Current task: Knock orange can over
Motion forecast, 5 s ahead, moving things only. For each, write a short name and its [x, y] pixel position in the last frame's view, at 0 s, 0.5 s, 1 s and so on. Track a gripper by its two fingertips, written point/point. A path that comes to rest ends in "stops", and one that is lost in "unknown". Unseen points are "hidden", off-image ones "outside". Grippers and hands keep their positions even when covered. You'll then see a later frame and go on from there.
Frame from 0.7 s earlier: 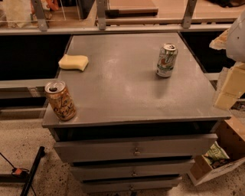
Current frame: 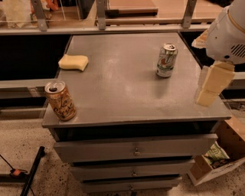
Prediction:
orange soda can: [61, 101] [61, 101] [61, 101] [61, 101] [61, 101] [61, 101] [61, 101] [59, 103] [60, 103] [67, 98] [80, 85]
robot gripper: [200, 104]/[193, 45] [155, 100]/[149, 45] [120, 102]/[115, 49] [93, 106]/[91, 55] [78, 110]/[78, 63] [66, 115]/[68, 70] [56, 118]/[60, 75] [45, 115]/[51, 82] [46, 109]/[52, 86] [54, 102]/[60, 83] [68, 91]/[71, 72]

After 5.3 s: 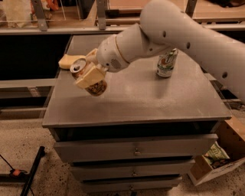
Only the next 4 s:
orange soda can: [88, 77] [94, 78] [102, 83] [112, 84] [122, 83] [122, 82] [120, 81] stops
robot gripper: [78, 84]/[79, 65] [83, 87]/[84, 69] [91, 95]/[93, 76] [104, 97]/[104, 79] [115, 97]/[114, 78] [115, 96]/[114, 78] [114, 95]/[113, 77] [113, 102]/[112, 69] [114, 105]/[112, 64]

